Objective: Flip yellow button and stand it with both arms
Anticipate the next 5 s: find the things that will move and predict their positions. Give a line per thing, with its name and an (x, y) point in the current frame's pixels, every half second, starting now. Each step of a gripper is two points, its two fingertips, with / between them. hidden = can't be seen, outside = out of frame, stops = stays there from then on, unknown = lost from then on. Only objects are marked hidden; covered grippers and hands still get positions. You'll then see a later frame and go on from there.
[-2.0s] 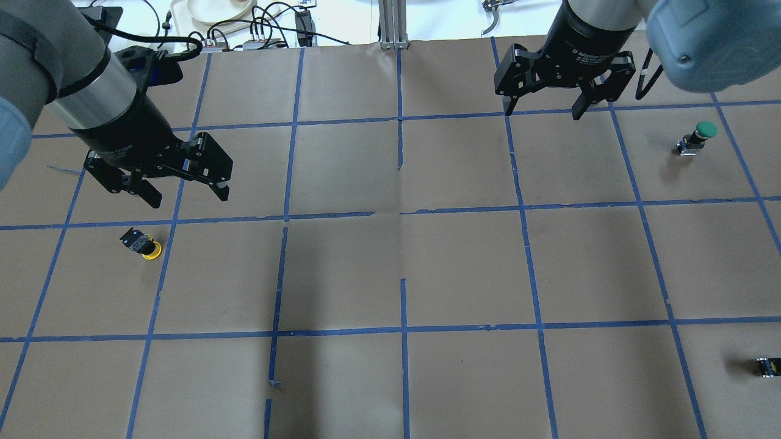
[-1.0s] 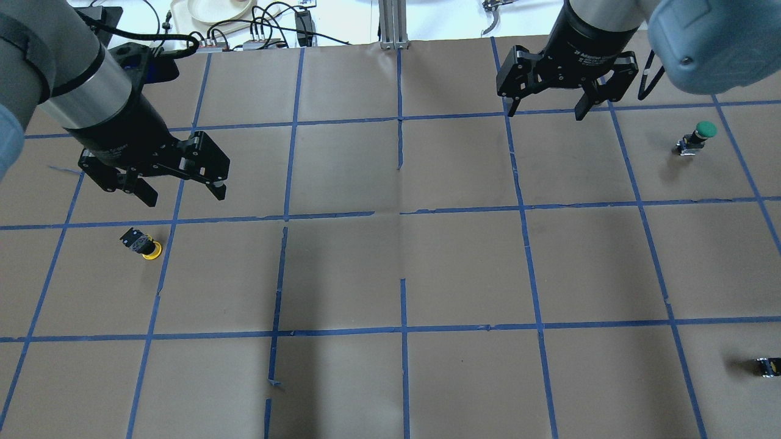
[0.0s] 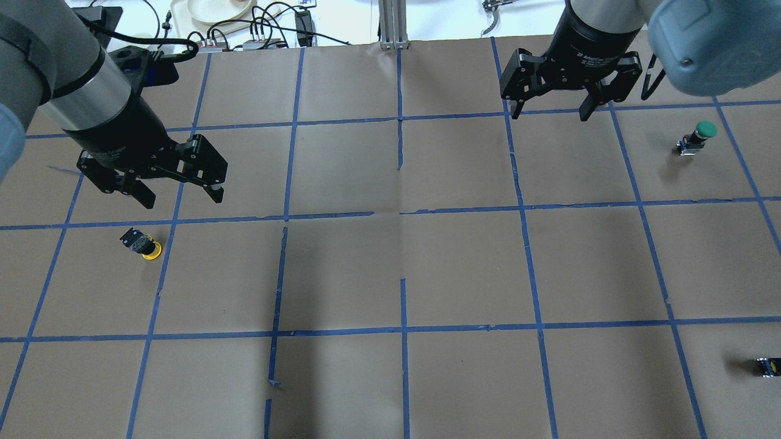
yellow push button: (142, 244) (142, 244) (142, 244) (142, 244) (142, 244) (142, 244) (144, 245) (175, 222) (220, 185) (266, 148) (327, 108)
robot's left gripper: (156, 203)/(218, 198) (134, 202)/(188, 203) (78, 199)/(114, 214) (93, 219)/(121, 240) (110, 232)/(137, 253) (118, 233)/(142, 251) (131, 242)/(141, 250) (137, 229)/(147, 236) (178, 199)/(188, 199) (254, 156)/(261, 143) (321, 117)/(322, 95)
robot's right gripper: (516, 113)/(579, 116) (523, 114)/(587, 112) (522, 111)/(585, 110) (523, 110)/(586, 109) (523, 110)/(587, 109) (523, 109)/(587, 108) (523, 108)/(587, 107) (523, 108)/(587, 107) (527, 108)/(591, 107) (554, 90)/(619, 93) (594, 93)/(650, 118)

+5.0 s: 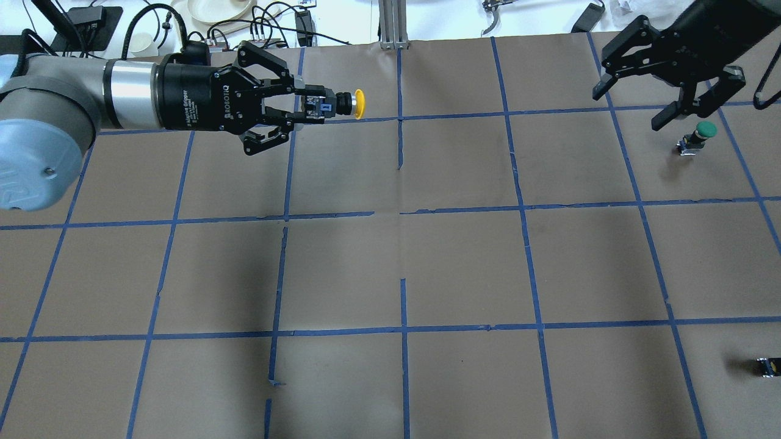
yellow push button: (332, 105) (388, 116) (415, 126) (424, 126) (428, 126) (430, 126) (430, 126) (431, 122) (447, 115) (508, 130) (575, 178)
robot's left gripper: (326, 118)/(328, 95) (378, 132)/(377, 107) (408, 143)/(406, 117) (415, 141)/(411, 115) (420, 142)/(416, 116) (420, 144)/(416, 118) (421, 144)/(416, 118) (420, 142)/(416, 113) (411, 165)/(401, 88) (361, 175)/(377, 114) (285, 183)/(320, 146)
robot's right gripper: (595, 96)/(649, 124) (560, 95)/(595, 153) (478, 73)/(507, 140) (467, 76)/(495, 142) (453, 79)/(479, 144) (428, 84)/(453, 148) (426, 114)/(440, 145) (427, 114)/(440, 143) (437, 99)/(450, 129) (504, 117)/(520, 135) (571, 175)/(589, 174)

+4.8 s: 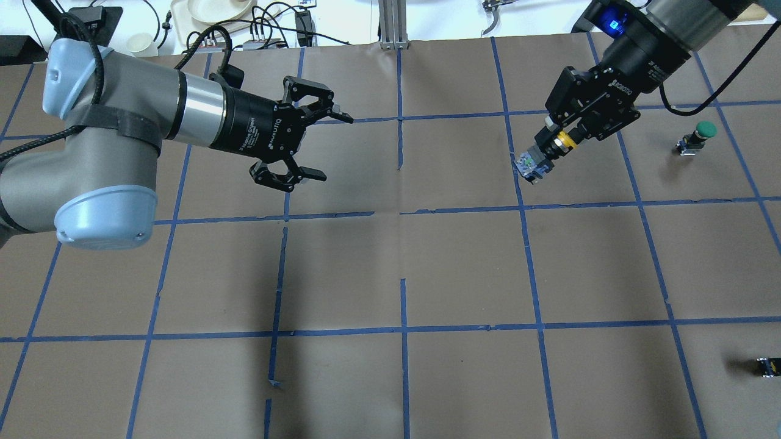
yellow push button: (545, 155) (606, 201) (664, 222) (705, 228) (735, 230) (741, 236) (738, 241) stops
robot's left gripper: (325, 175)/(349, 123) (248, 190)/(292, 165) (151, 189)/(209, 184) (120, 197)/(183, 198) (151, 200)/(212, 204) (154, 202)/(216, 206) (154, 202)/(215, 207) (152, 202)/(214, 207) stops
robot's right gripper: (538, 144)/(556, 152) (597, 196)/(612, 190) (658, 216)/(668, 204) (706, 230)/(710, 214) (737, 232)/(735, 213) (748, 238)/(747, 218) (739, 244)/(740, 224) (744, 253)/(747, 213) (757, 222)/(771, 181) (739, 159)/(769, 126) (692, 124)/(741, 105)

